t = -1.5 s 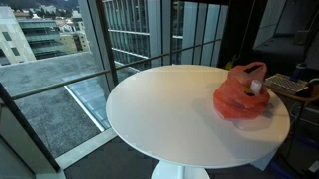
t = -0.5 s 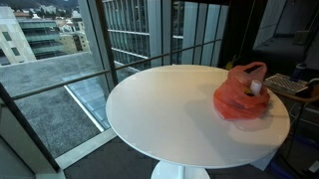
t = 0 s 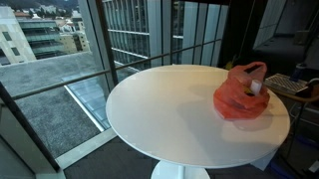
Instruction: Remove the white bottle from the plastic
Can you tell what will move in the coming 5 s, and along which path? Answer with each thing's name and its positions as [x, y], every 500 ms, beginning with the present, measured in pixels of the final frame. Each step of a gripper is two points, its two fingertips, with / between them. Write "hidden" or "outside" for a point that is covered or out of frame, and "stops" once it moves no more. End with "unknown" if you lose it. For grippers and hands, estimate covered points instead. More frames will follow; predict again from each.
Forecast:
gripper: [317, 40]/outside [297, 47]/[297, 50] [281, 57]/[281, 62] [277, 58]/[277, 64] [264, 69]/[266, 76] [259, 75]/[262, 82] [257, 77]/[260, 84] [254, 75]/[257, 83] [254, 77]/[256, 85] [252, 81]/[254, 87] [250, 84]/[251, 85]

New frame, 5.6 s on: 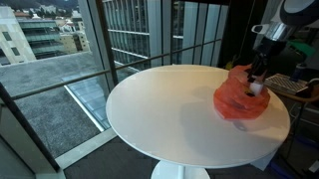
gripper: [249, 79]/[250, 82] [251, 75]/[253, 82] [253, 77]/[255, 85] [251, 79]/[257, 87] [250, 79]/[259, 88] [251, 78]/[262, 87] [252, 78]/[263, 87] [251, 79]/[262, 88] [249, 80]/[259, 89] [249, 84]/[255, 89] [250, 85]/[252, 87]

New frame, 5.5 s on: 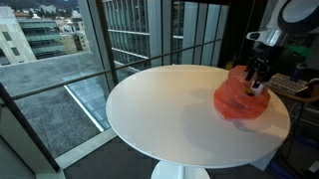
white bottle: [255, 93] [254, 93] [253, 93] [253, 92] [253, 89] [254, 79] [256, 62] [259, 45] [260, 42] [266, 51] [267, 62]
gripper: [248, 81]/[254, 87] [248, 78]/[258, 88] [250, 80]/[260, 89] [251, 84]/[257, 89] [251, 81]/[257, 86] [254, 70]/[259, 74] [258, 51]/[261, 54] [263, 34]/[264, 35] [265, 30]/[263, 31] [272, 43]/[267, 44] [273, 55]/[268, 56]

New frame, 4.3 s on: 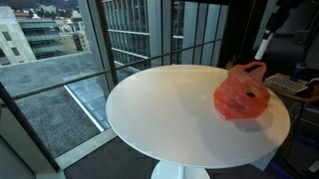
white bottle: [264, 46] [268, 59] [264, 69] hidden hidden hidden hidden hidden hidden hidden hidden
gripper: [269, 38]/[265, 39] [274, 51]/[269, 53] [268, 63]/[263, 64] [262, 70]/[258, 72] [261, 72]/[256, 74] [261, 72]/[256, 74] [263, 70]/[255, 73] [263, 64]/[256, 67] [269, 56]/[263, 58] [280, 50]/[273, 53] [290, 43]/[280, 45]

